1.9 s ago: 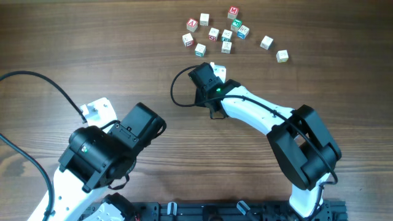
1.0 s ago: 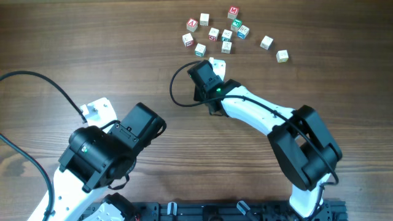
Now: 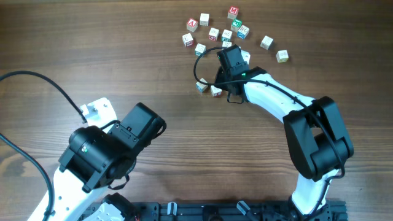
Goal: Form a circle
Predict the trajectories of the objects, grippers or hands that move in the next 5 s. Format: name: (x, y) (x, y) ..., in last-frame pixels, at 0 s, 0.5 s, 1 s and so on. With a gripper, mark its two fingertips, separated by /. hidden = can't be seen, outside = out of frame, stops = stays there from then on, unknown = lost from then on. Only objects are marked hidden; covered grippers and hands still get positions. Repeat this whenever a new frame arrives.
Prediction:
robot's right gripper: (224, 79)/(225, 80) (223, 85)/(223, 85) (222, 85)/(222, 85) (222, 87)/(223, 87) (222, 87)/(222, 87) (220, 86)/(221, 86) (221, 86)/(221, 86) (225, 95)/(225, 95) (223, 97)/(223, 97) stops

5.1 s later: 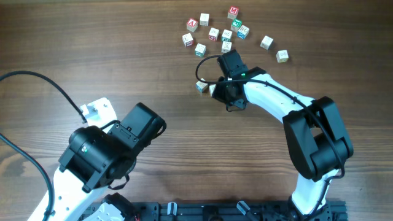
robot's right gripper: (220, 98)/(220, 98) (218, 97)/(218, 97) (218, 97)/(218, 97) (217, 97)/(217, 97) (215, 97)/(216, 97) (214, 97)/(214, 97) (210, 98)/(210, 98) (215, 99)/(215, 99) (212, 97)/(212, 97) (213, 98)/(213, 98) (214, 101)/(214, 101)

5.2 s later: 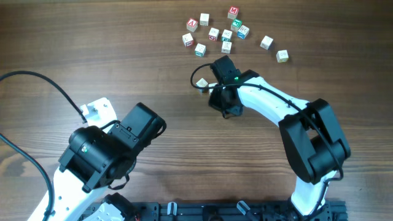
robot's right gripper: (218, 107)/(218, 107) (226, 75)/(239, 80) (229, 41)/(245, 47) (216, 42)/(234, 47) (221, 44)/(227, 46) (221, 51)/(229, 52) (193, 98)/(200, 100) (193, 103)/(200, 104) (194, 97)/(206, 100) (193, 99)/(210, 103) (185, 98)/(213, 105)

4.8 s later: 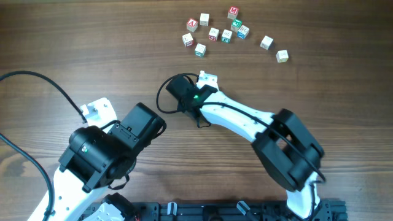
robot's right gripper: (187, 101)/(214, 107) (181, 96)/(206, 106) (186, 93)/(205, 101) (190, 94)/(208, 101) (195, 95)/(204, 98) (196, 95)/(203, 98) stops

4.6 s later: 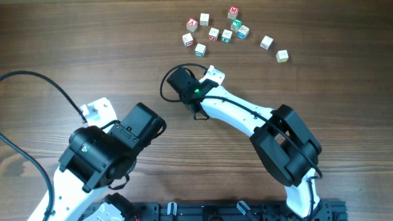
robot's right gripper: (198, 94)/(205, 98) (198, 93)/(205, 97) (198, 93)/(205, 97) (198, 93)/(205, 97) (198, 92)/(206, 97) (192, 89)/(210, 99) (198, 97)/(201, 98) (201, 104)/(201, 104) (200, 106)/(200, 106) (199, 106)/(199, 106) (202, 108)/(202, 108)

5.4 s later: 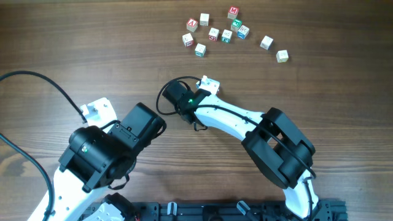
robot's right gripper: (202, 107)/(202, 108) (202, 107)/(202, 107) (202, 106)/(202, 106) (212, 117)/(212, 117) (256, 80)/(256, 80) (232, 64)/(232, 64) (200, 75)/(200, 75) (205, 86)/(205, 87) (205, 84)/(205, 84) (206, 86)/(206, 86) (201, 84)/(202, 84)

